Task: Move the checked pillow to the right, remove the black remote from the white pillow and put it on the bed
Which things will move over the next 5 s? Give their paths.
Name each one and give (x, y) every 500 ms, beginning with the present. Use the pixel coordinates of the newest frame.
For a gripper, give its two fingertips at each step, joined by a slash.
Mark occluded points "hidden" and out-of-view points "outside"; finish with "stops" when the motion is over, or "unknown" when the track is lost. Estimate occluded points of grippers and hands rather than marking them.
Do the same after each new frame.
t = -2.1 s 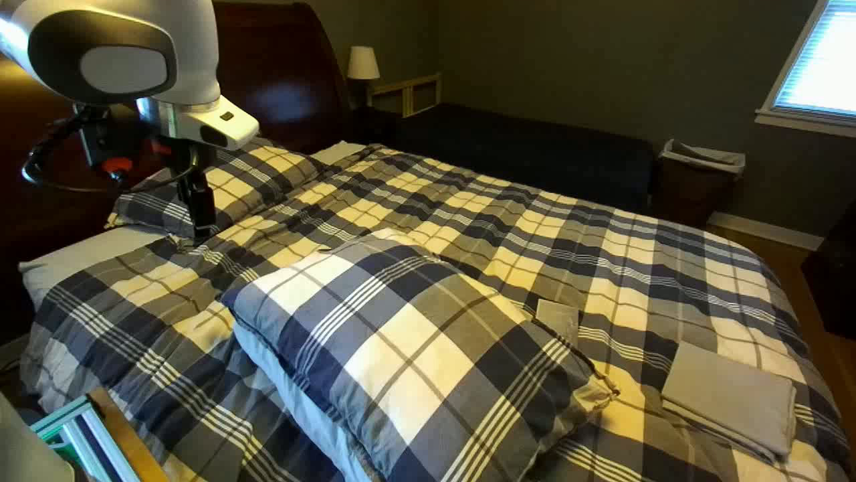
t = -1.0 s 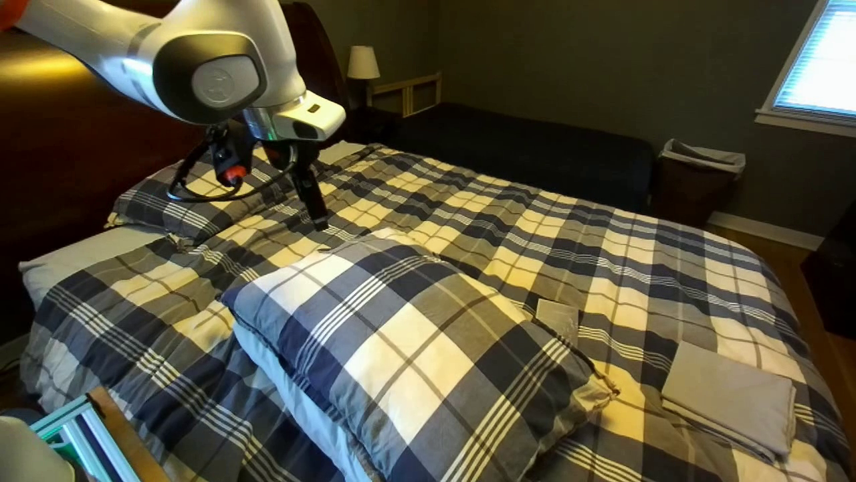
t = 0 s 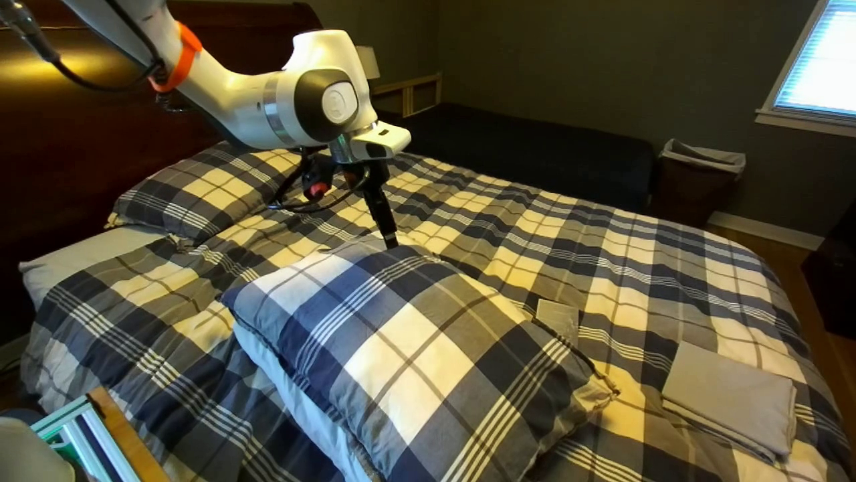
checked pillow: (415, 359) (415, 359) (415, 359) (415, 359) (415, 359) (415, 361) (417, 358) (418, 356) (433, 350) (455, 344) (466, 340)
gripper: (394, 246)/(383, 226) (411, 248)/(402, 227) (438, 269)/(431, 250) (459, 280)/(451, 263) (453, 304)/(446, 290) (456, 309)/(451, 302) (460, 304)/(460, 304) (466, 286)/(466, 285) (476, 260)/(475, 259) (486, 243)/(486, 242) (488, 232)/(488, 231)

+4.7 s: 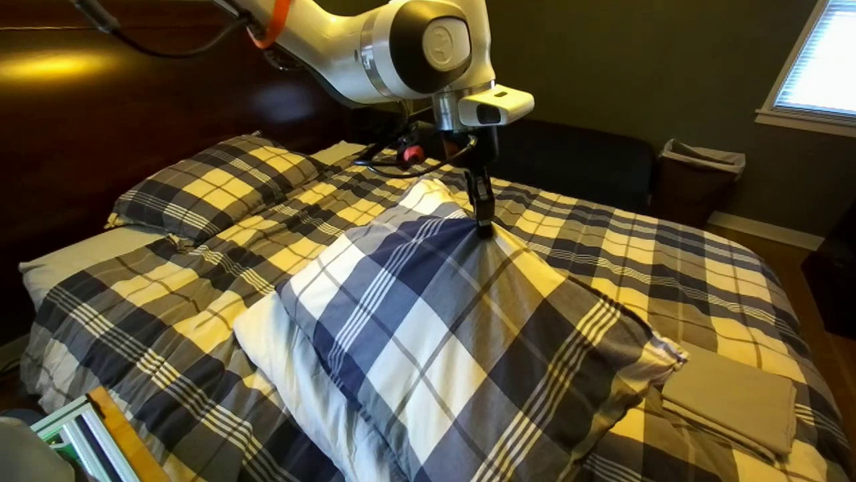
checked pillow: (463, 341) (467, 340) (471, 338) (508, 336) (582, 335) (640, 345) (679, 368) (718, 391) (762, 400) (799, 397) (798, 403)
gripper: (488, 237)/(488, 236) (487, 233)/(487, 231) (487, 233)/(487, 231) (511, 233)/(511, 232) (573, 198)/(572, 197) (636, 183)/(634, 182) (728, 203)/(725, 201) (807, 232)/(804, 229) outside outside outside

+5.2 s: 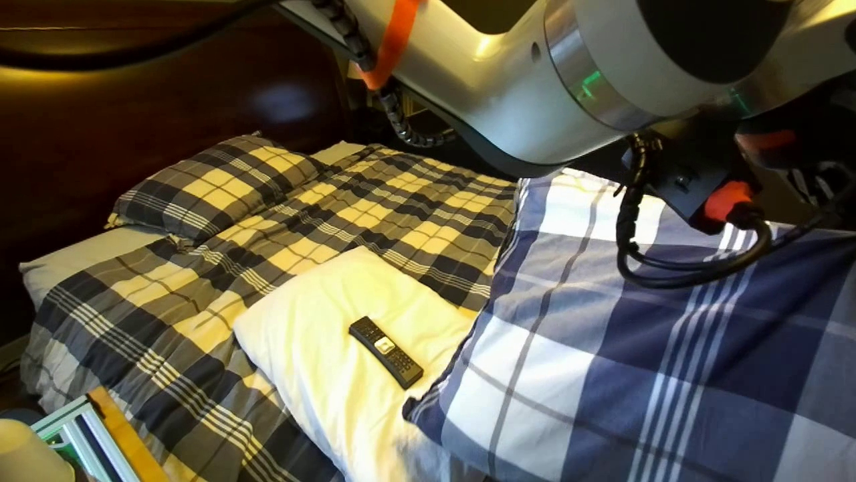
checked pillow: (789, 408) (777, 452) (778, 461) (772, 456) (697, 461) (685, 458) stops
gripper: outside outside outside outside outside outside (829, 338)/(759, 292) (608, 320)/(587, 289) (510, 309)/(508, 281) (486, 317)/(485, 289) (397, 360)/(408, 326)

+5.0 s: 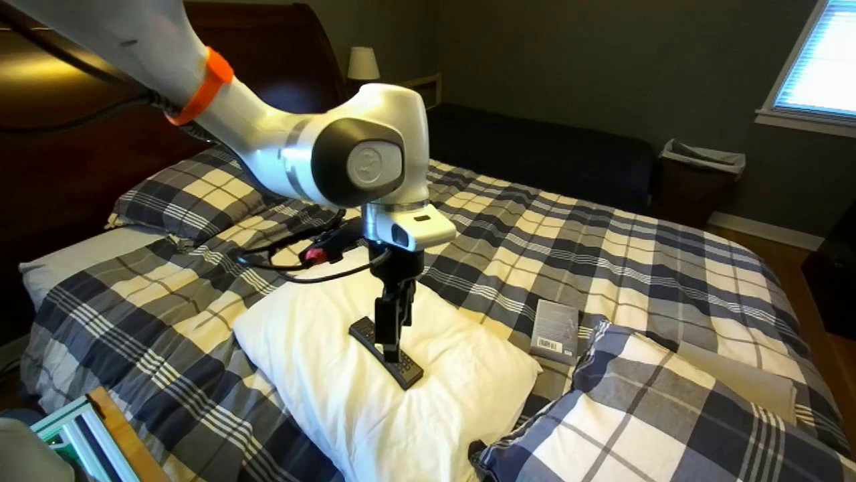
gripper: (397, 360)/(408, 326) (364, 365)/(379, 327) (361, 364)/(374, 328) (372, 359)/(382, 326) (379, 358)/(389, 326) (380, 358)/(389, 332) (379, 359)/(389, 330) (378, 361)/(389, 330) (378, 358)/(386, 337) (380, 354)/(387, 336) (394, 349)/(401, 330)

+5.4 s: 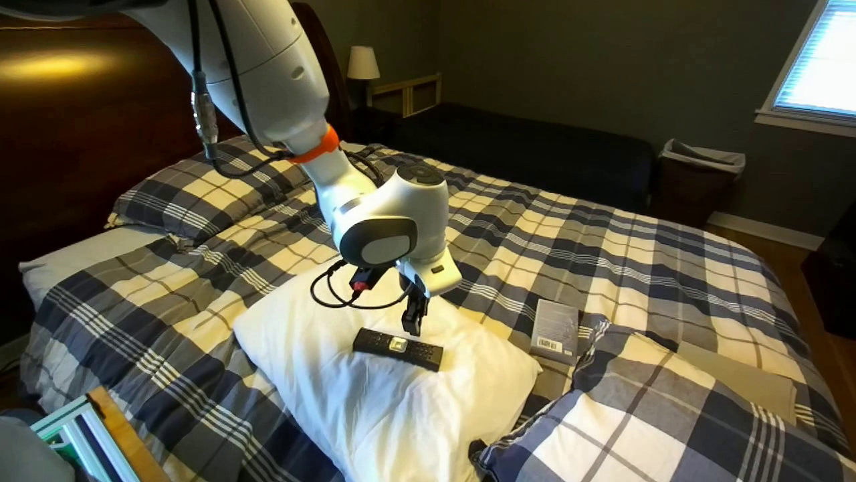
black remote: (397, 349) (397, 349) (397, 349) (397, 349) (397, 350) (397, 352) (407, 335) (423, 307) (440, 280) (450, 275) (457, 282)
gripper: (415, 334)/(422, 315) (403, 340)/(409, 311) (398, 358)/(403, 327) (395, 361)/(400, 330) (394, 365)/(399, 335) (395, 360)/(398, 343) (398, 353)/(402, 336) (421, 317)/(425, 300) (437, 285)/(442, 270) (446, 281)/(452, 267) (451, 290)/(458, 277)

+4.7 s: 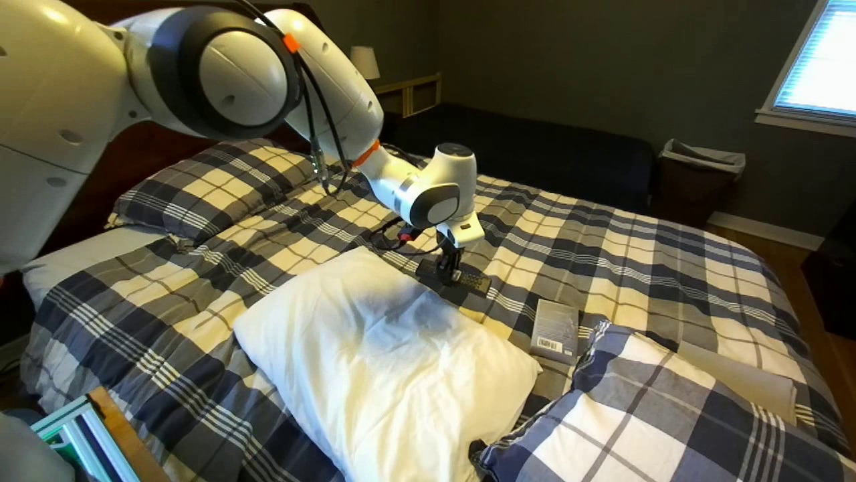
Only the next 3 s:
black remote: (453, 277) (461, 287) (470, 294) (468, 304) stops
gripper: (449, 285)/(455, 272) (454, 293)/(461, 280) (466, 298)/(475, 286) (470, 283)/(483, 261) (474, 272)/(478, 248) (464, 271)/(455, 248) (447, 272)/(425, 258)

